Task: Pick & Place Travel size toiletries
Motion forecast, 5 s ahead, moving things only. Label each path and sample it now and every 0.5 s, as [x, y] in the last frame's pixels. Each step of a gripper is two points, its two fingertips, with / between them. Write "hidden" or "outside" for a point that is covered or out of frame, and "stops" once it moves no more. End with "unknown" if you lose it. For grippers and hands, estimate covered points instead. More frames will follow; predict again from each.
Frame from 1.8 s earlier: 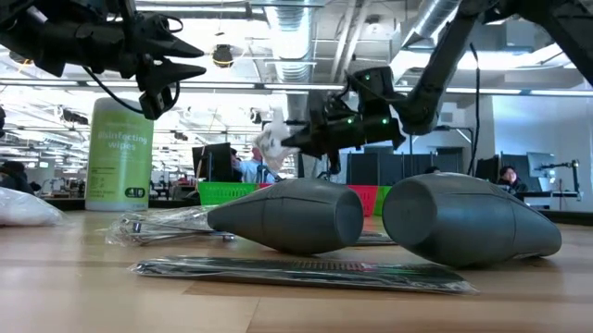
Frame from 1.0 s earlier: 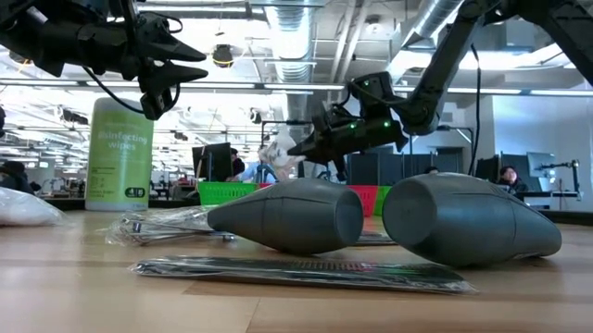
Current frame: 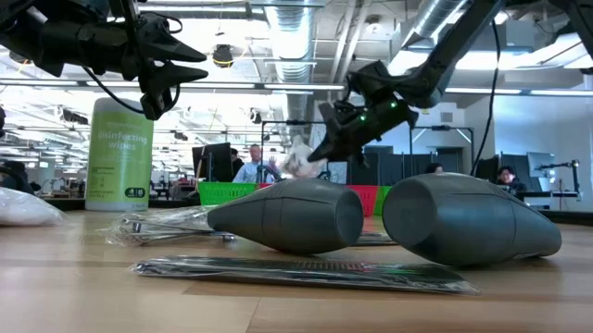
robot's left gripper: [208, 73]/[206, 60] [208, 73]/[207, 60] [208, 73]/[207, 60] [208, 72]/[207, 60] [208, 72]/[207, 60] [208, 72]/[207, 60] [204, 67]/[202, 53] [163, 89]/[161, 81] [144, 98]/[142, 90] [161, 180]/[161, 174] [170, 199]/[176, 185]
robot's right gripper: [306, 160]/[306, 160] [302, 153]/[302, 153] [302, 156]/[303, 156] [301, 152]/[302, 153] [300, 149]/[303, 152] [299, 145]/[303, 149] [280, 141]/[283, 145] [262, 135]/[265, 140] [273, 150]/[275, 156] [280, 132]/[280, 138] [287, 125]/[287, 132]

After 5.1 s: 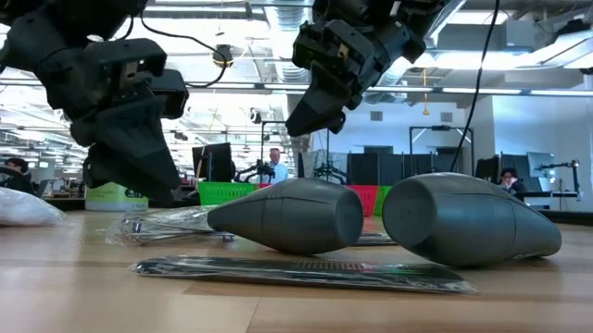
small nail clipper in clear wrapper: [174, 222] [174, 222] [176, 220] [187, 181] [201, 131] [212, 93] [225, 66] [228, 57] [209, 170] [202, 216] [202, 216]
robot's left gripper: [172, 202]/[179, 189] [175, 225]/[182, 216] [182, 227]/[182, 227] [194, 160]/[194, 160] [208, 108]/[208, 108] [214, 75]/[214, 75] [224, 50]/[224, 50] [229, 42]/[229, 42] [230, 42]/[230, 42] [226, 56]/[226, 55] [204, 139]/[202, 137]
robot's right gripper: [287, 126]/[287, 133] [287, 126]/[287, 133] [288, 127]/[287, 133] [288, 127]/[287, 133] [274, 113]/[275, 121] [252, 80]/[253, 89] [242, 57]/[243, 67] [236, 49]/[237, 60] [233, 60]/[235, 70] [243, 88]/[245, 97] [243, 88]/[244, 97]

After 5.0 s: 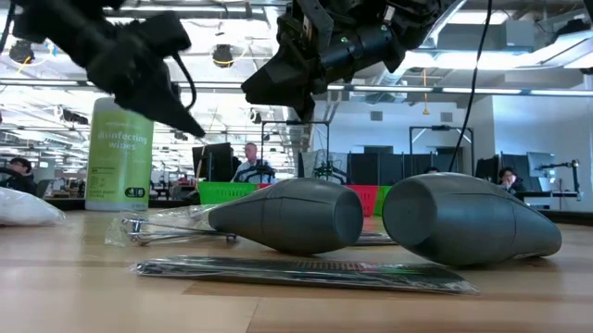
small nail clipper in clear wrapper: [202, 216] [202, 216] [202, 216] [202, 216] [208, 202] [223, 143] [217, 152] [222, 163] [224, 175] [225, 195] [225, 195]
robot's left gripper: [204, 139]/[202, 137] [198, 188]/[195, 191] [203, 207]/[200, 212] [205, 221]/[203, 223] [213, 196]/[213, 197] [224, 140]/[226, 139] [218, 154]/[221, 153] [227, 161]/[231, 161] [226, 170]/[232, 170] [227, 169]/[233, 169] [255, 152]/[258, 149]

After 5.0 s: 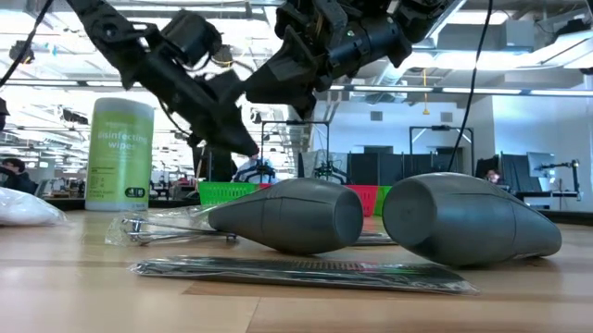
dark gray toiletry bottle: [291, 216] [291, 216] [291, 216] [291, 216] [291, 216] [291, 216] [291, 216] [289, 217] [239, 217] [221, 216] [228, 205]
large nail clipper in clear wrapper: [172, 228] [172, 228] [172, 228] [172, 228] [172, 228] [172, 228] [172, 228] [171, 228] [104, 228] [81, 228] [81, 228]
robot's left gripper: [255, 152]/[258, 149] [258, 138]/[259, 134] [244, 125]/[243, 119] [240, 122]/[239, 115] stops
robot's right gripper: [245, 87]/[245, 97] [273, 108]/[271, 119] [304, 31]/[293, 58] outside/[262, 38] [294, 63]/[284, 135] [266, 102]/[269, 153] [280, 138]/[287, 176] [288, 151]/[296, 182] [258, 242]/[277, 257] [240, 246]/[254, 249] [240, 226]/[255, 230]

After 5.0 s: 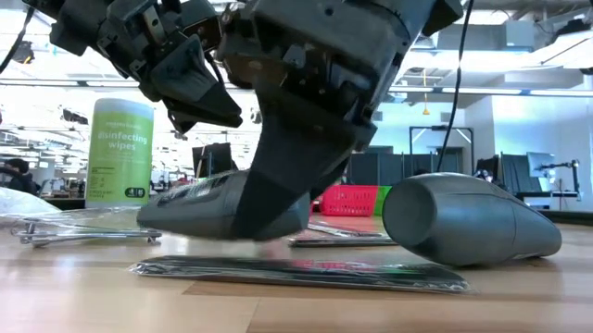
dark gray toiletry bottle: [228, 205] [246, 154] [276, 76] [339, 71] [373, 94] [393, 115] [401, 140] [408, 165] [406, 183] hidden hidden
robot's left gripper: [240, 123]/[239, 115] [241, 122]/[240, 114] [246, 120]/[245, 113] [247, 118]/[247, 111] [248, 117]/[248, 110] [250, 116]/[250, 109] [252, 113]/[253, 106] stops
robot's right gripper: [240, 226]/[255, 230] [259, 168]/[268, 180] [304, 87]/[305, 107] [357, 82]/[359, 89] [386, 109]/[392, 108] [388, 124]/[399, 127] [390, 158]/[403, 160] [395, 173]/[409, 176] [389, 202]/[403, 204] [383, 194]/[398, 197] [379, 172]/[393, 176]

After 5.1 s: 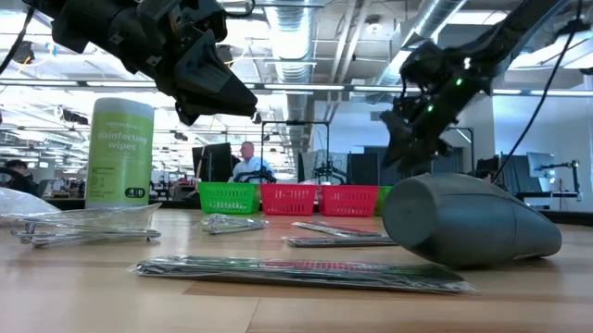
flat black comb in clear wrapper: [352, 240] [352, 240] [352, 240] [352, 240] [347, 240] [334, 240] [326, 238] [337, 221] [350, 185] [348, 155] [342, 142]
robot's right gripper: [381, 166]/[394, 171] [370, 127]/[374, 137] [402, 157]/[392, 168] [441, 214]/[422, 220] [436, 209]/[414, 214] [411, 265]/[392, 258] [394, 273]/[385, 269] [395, 242]/[395, 242] [385, 188]/[385, 188] [371, 152]/[371, 152] [351, 144]/[351, 144]

